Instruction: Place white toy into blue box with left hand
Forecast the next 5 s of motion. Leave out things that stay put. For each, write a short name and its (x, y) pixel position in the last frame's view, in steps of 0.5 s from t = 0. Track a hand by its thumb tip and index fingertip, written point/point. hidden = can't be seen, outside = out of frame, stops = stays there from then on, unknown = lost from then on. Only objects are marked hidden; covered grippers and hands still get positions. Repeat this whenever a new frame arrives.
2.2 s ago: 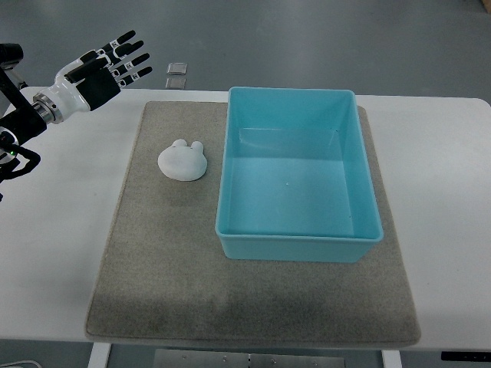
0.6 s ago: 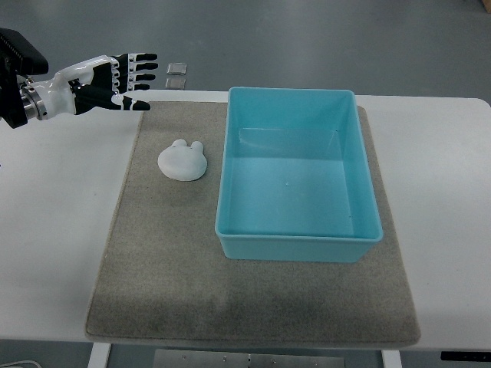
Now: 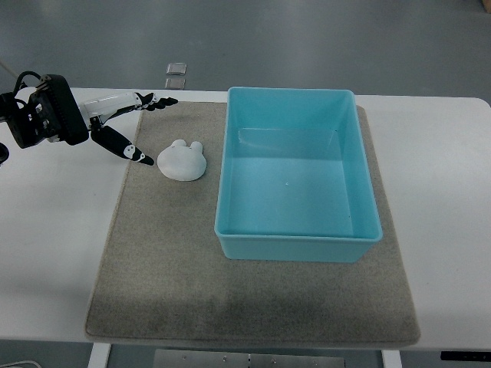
white bunny plush toy: (183, 161) (183, 161) (183, 161) (183, 161) (183, 161) (181, 158) (168, 133) (142, 88) (166, 64) (224, 83) (261, 115)
black and white robot hand: (153, 163)/(176, 101) (171, 179)/(200, 122) (179, 186)/(210, 132) (185, 193)/(218, 142) (181, 183)/(208, 145) (184, 177)/(202, 152) (174, 147)/(185, 125) (148, 103)/(159, 79) (172, 81)/(186, 55) (226, 100)/(246, 74) (261, 131)/(283, 108)

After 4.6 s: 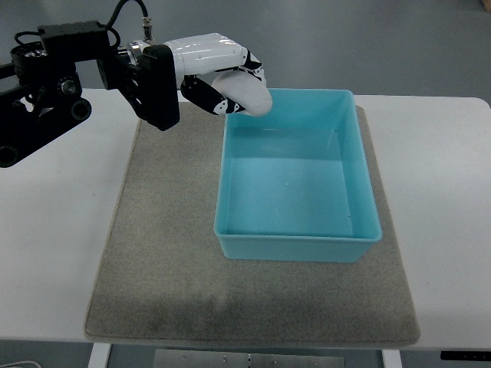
white bunny plush toy: (242, 92) (268, 125) (279, 149) (285, 167) (278, 165) (270, 163) stops
black and white robot hand: (244, 109)/(265, 83) (267, 140)/(290, 117) (268, 157)/(311, 117) (262, 159)/(314, 106) (233, 106)/(257, 54) (202, 55)/(200, 4) (165, 41)/(167, 8) (160, 46)/(163, 22) (156, 52)/(159, 32) (154, 56)/(157, 36) (155, 59)/(159, 39)

